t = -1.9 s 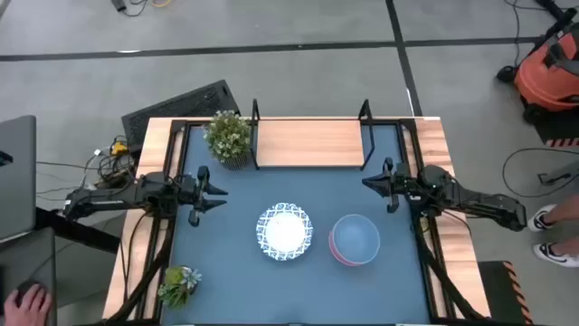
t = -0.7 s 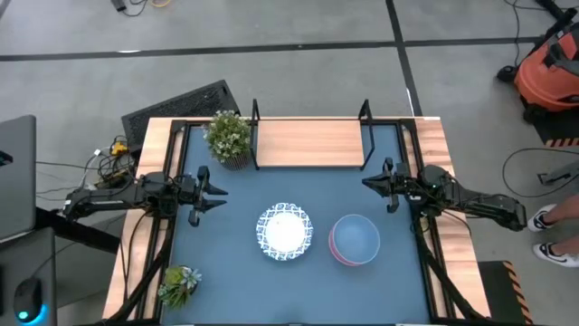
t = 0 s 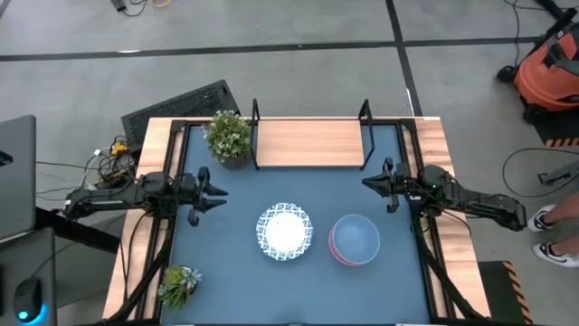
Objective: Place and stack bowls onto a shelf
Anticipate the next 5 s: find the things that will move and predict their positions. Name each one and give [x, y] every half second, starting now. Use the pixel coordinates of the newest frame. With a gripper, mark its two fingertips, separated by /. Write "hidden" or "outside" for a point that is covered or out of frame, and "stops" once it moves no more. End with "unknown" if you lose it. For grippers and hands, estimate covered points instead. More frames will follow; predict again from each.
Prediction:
blue bowl: [356, 239] [356, 239] [356, 239] [356, 239] [356, 239] [356, 239] [356, 239] [356, 240] [356, 241] [353, 218] [348, 179]
robot's left gripper: [228, 196]/[226, 202] [228, 186]/[228, 189] [223, 170]/[221, 170] [204, 153]/[200, 154] [209, 150]/[204, 152] [225, 159]/[223, 162] [228, 164]/[226, 167] stops
robot's right gripper: [362, 182]/[362, 180] [362, 182]/[362, 180] [362, 181]/[362, 180] [382, 172]/[381, 171] [384, 171]/[384, 169] [366, 209]/[366, 198] [351, 221]/[351, 210] [350, 223]/[350, 216] [351, 219]/[351, 218] [352, 214]/[352, 213] [348, 172]/[348, 171]

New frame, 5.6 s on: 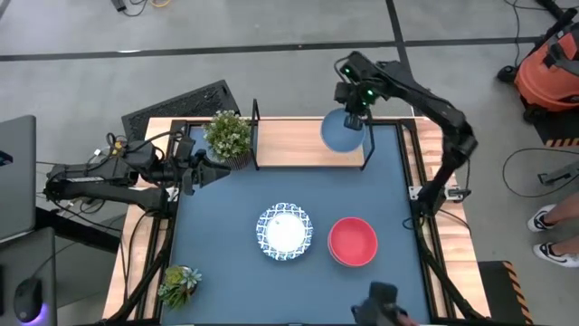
robot's right gripper: [346, 110]/[346, 109] [345, 113]/[345, 112] [347, 115]/[348, 113] [349, 118]/[350, 113] [346, 101]/[350, 92] [347, 152]/[347, 139] [360, 207]/[360, 192] [353, 223]/[354, 210] [352, 221]/[352, 215] [350, 218]/[350, 217] [351, 222]/[352, 220]

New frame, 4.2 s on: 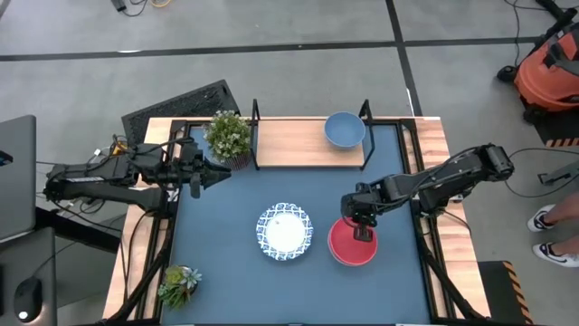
red bowl: [353, 241] [354, 242] [355, 244] [355, 245] [355, 246] [354, 247] [354, 246] [354, 244] [354, 235] [350, 194] [347, 153]
robot's right gripper: [352, 219]/[352, 218] [351, 221]/[351, 220] [351, 222]/[351, 220] [352, 224]/[352, 222] [352, 225]/[352, 222] [353, 227]/[353, 222] [353, 225]/[353, 219] [352, 221]/[352, 217] [355, 219]/[355, 219] [352, 201]/[352, 200] [355, 127]/[355, 127]

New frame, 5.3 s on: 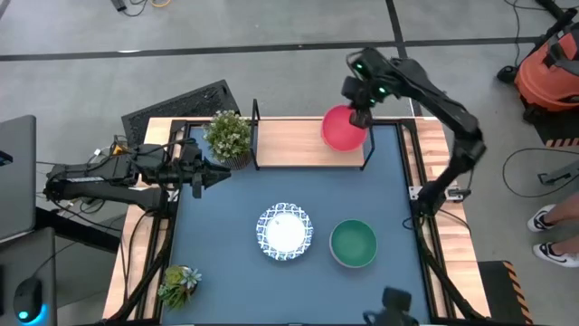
robot's right gripper: [350, 106]/[350, 106] [352, 101]/[352, 101] [349, 106]/[349, 105] [352, 107]/[353, 105] [352, 100]/[353, 96] [353, 106]/[353, 105] [354, 104]/[354, 103] [353, 154]/[354, 152] [363, 216]/[365, 209] [353, 223]/[354, 213] [353, 220]/[354, 219]

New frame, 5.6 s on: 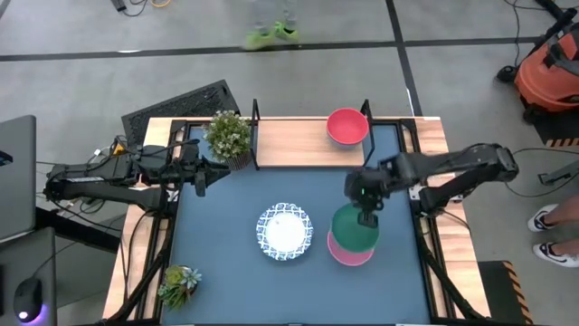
green bowl: [355, 228] [345, 143] [345, 121] [347, 121] [351, 124] stops
robot's right gripper: [354, 205]/[354, 204] [349, 122]/[349, 122] [349, 103]/[349, 103] [353, 104]/[354, 104] [356, 110]/[357, 108] [348, 107]/[350, 98] [339, 92]/[343, 83] [335, 94]/[339, 84] [347, 124]/[350, 114] [355, 131]/[361, 120] [346, 144]/[348, 136]

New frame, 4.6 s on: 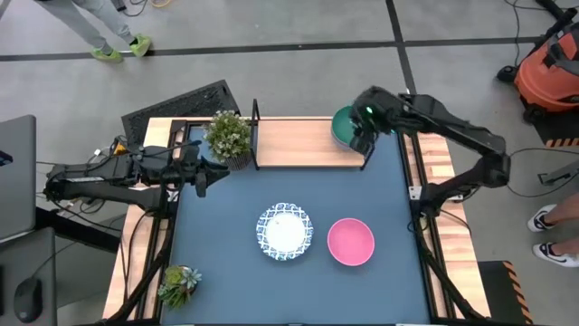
green bowl: [352, 126] [352, 126] [351, 126] [351, 127] [343, 126] stops
pink bowl: [351, 242] [351, 242] [351, 242] [351, 242] [351, 242] [351, 242] [351, 242] [351, 242] [350, 236] [347, 191] [343, 146]
robot's right gripper: [353, 126]/[359, 116] [344, 145]/[347, 137] [341, 147]/[344, 139] [338, 148]/[339, 143] [335, 149]/[336, 147] [331, 142]/[334, 132] [352, 194]/[356, 184] [356, 223]/[361, 213] [358, 228]/[361, 220] [357, 218]/[357, 218] [345, 127]/[346, 127]

